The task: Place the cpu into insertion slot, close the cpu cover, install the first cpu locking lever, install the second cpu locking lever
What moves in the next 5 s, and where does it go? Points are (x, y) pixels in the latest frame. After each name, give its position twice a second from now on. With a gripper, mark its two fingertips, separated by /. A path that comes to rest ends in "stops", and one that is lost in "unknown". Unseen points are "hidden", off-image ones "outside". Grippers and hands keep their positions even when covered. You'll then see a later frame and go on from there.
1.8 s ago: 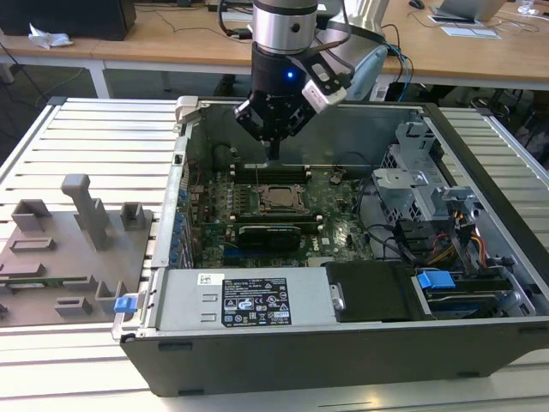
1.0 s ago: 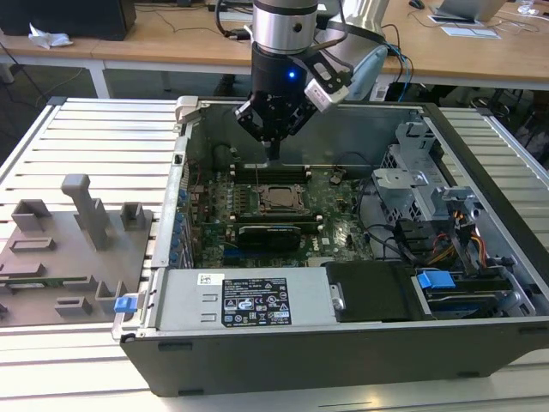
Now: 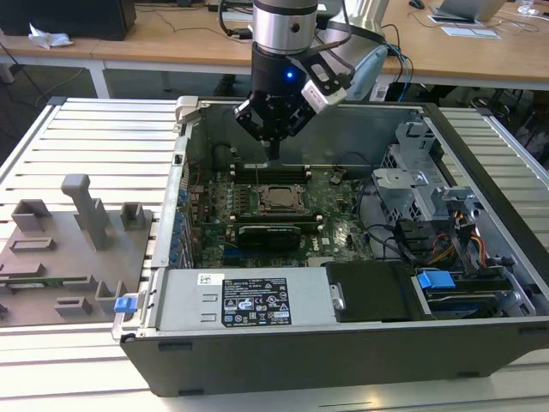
gripper: (273, 158)/(272, 158) (273, 158)/(272, 158) (273, 158)/(272, 158) (269, 158)/(269, 158) (256, 158)/(256, 158) (249, 158)/(249, 158) (241, 158)/(241, 158) (238, 158)/(238, 158) (236, 159)/(236, 159) (235, 160)/(235, 160) (235, 163)/(235, 163)

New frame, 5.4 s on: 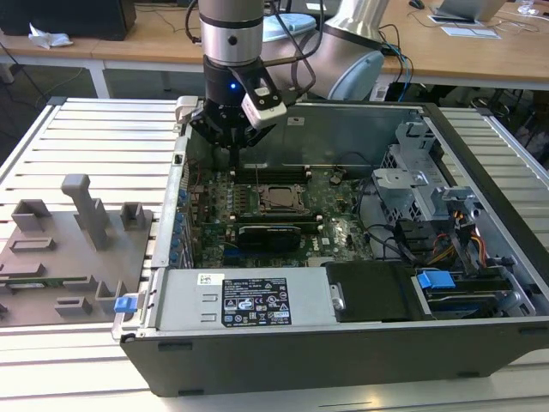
first metal CPU locking lever: (257, 175) (257, 175) (257, 175) (257, 175) (257, 175) (257, 175) (258, 175) (260, 175) (264, 175) (272, 177) (276, 179)
gripper: (235, 166)/(235, 166) (235, 169)/(235, 169) (235, 172)/(235, 172) (236, 172)/(235, 172) (240, 166)/(239, 166) (247, 163)/(246, 163) (252, 163)/(252, 163) (256, 163)/(256, 163) (258, 164)/(258, 164) stops

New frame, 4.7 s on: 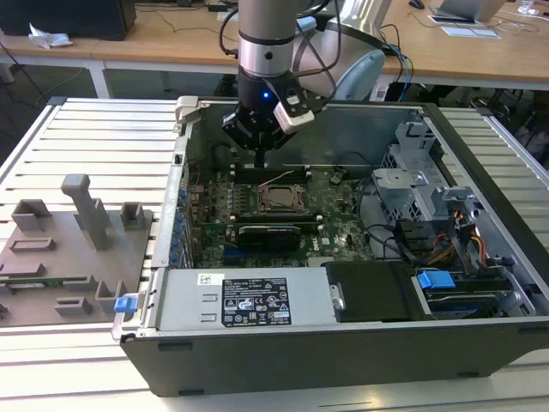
gripper: (260, 166)/(259, 166) (259, 169)/(259, 169) (259, 171)/(259, 171) (259, 173)/(259, 173) (259, 175)/(259, 175) (259, 179)/(259, 179) (259, 181)/(259, 181) (264, 181)/(264, 181) (272, 182)/(272, 182) (279, 182)/(279, 182) (284, 183)/(283, 183)

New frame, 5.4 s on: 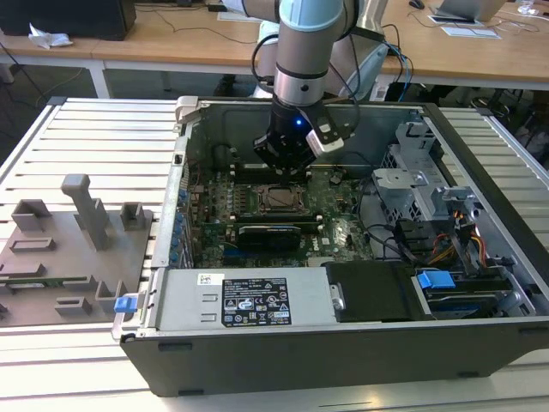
gripper: (285, 183)/(284, 183) (286, 185)/(285, 185) (286, 186)/(286, 186) (286, 185)/(286, 185) (287, 186)/(287, 186) (288, 185)/(288, 185) (288, 183)/(288, 183) (289, 186)/(289, 186) (290, 195)/(290, 195) stops

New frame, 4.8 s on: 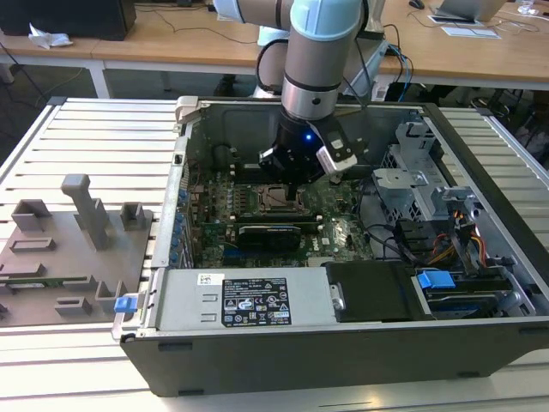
gripper: (291, 197)/(290, 197) (291, 194)/(291, 194) (292, 187)/(292, 187) (293, 183)/(293, 183) (294, 178)/(293, 178) (295, 172)/(294, 172) (295, 172)/(294, 172) (295, 172)/(294, 172) (295, 172)/(294, 172) (295, 176)/(295, 176) (296, 182)/(296, 182)

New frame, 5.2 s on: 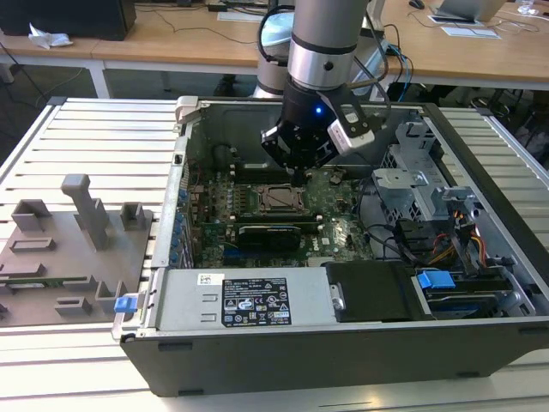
gripper: (296, 184)/(296, 184) (296, 190)/(295, 190) (295, 192)/(295, 192) (295, 195)/(294, 195) (293, 199)/(293, 199) (290, 201)/(290, 201) (289, 207)/(288, 207) (286, 208)/(286, 208) (282, 211)/(281, 211) (278, 210)/(278, 210) (271, 210)/(271, 210)

